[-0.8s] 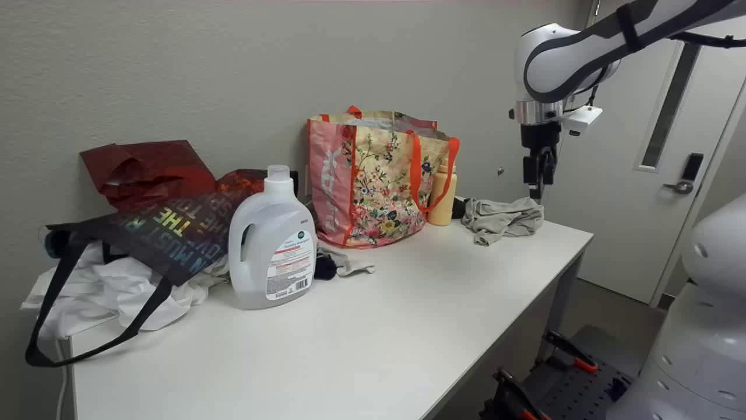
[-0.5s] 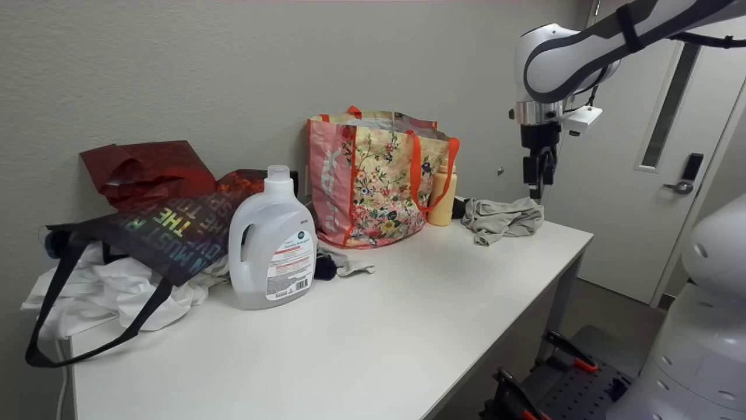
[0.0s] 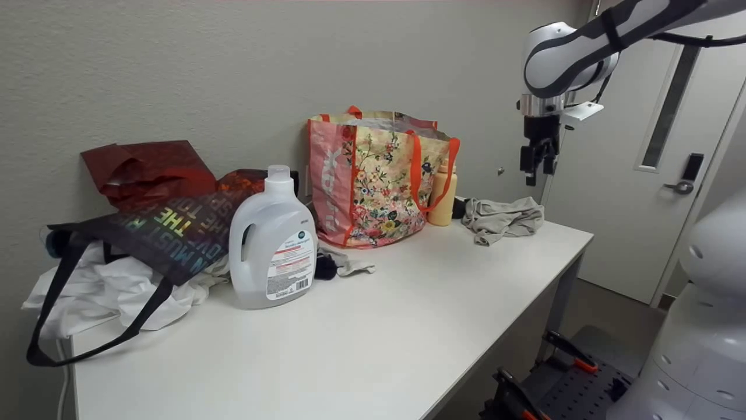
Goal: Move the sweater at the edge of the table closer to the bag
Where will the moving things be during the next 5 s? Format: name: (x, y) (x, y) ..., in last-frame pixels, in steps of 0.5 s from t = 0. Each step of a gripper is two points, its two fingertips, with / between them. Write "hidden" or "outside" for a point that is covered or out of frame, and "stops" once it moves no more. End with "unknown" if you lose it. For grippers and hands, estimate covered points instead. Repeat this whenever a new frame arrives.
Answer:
gray sweater: (504, 218) (504, 218) (504, 218) (504, 218) (504, 219) (509, 221) (516, 223) (521, 225) (522, 224) (511, 222) (497, 221)
gripper: (545, 174)/(531, 185) (526, 169)/(507, 176) (516, 182)/(496, 187) (512, 198)/(491, 200) (515, 210)/(495, 212) (526, 229)/(507, 230) (520, 229)/(513, 229) (529, 231)/(527, 231) (527, 203)/(526, 203) (515, 190)/(514, 191) (493, 190)/(492, 191)

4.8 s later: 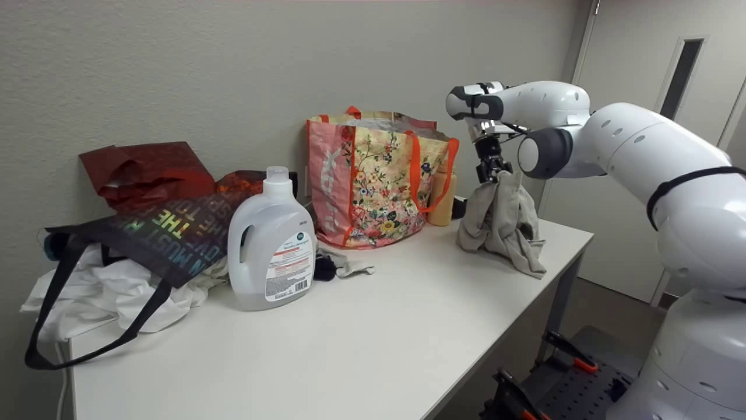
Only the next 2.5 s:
gray sweater: (501, 223) (490, 219) (478, 216) stops
gripper: (502, 191)/(501, 191) (482, 188)/(481, 188) (478, 182)/(477, 182) (478, 175)/(476, 175) (477, 176)/(476, 176) (488, 174)/(487, 174)

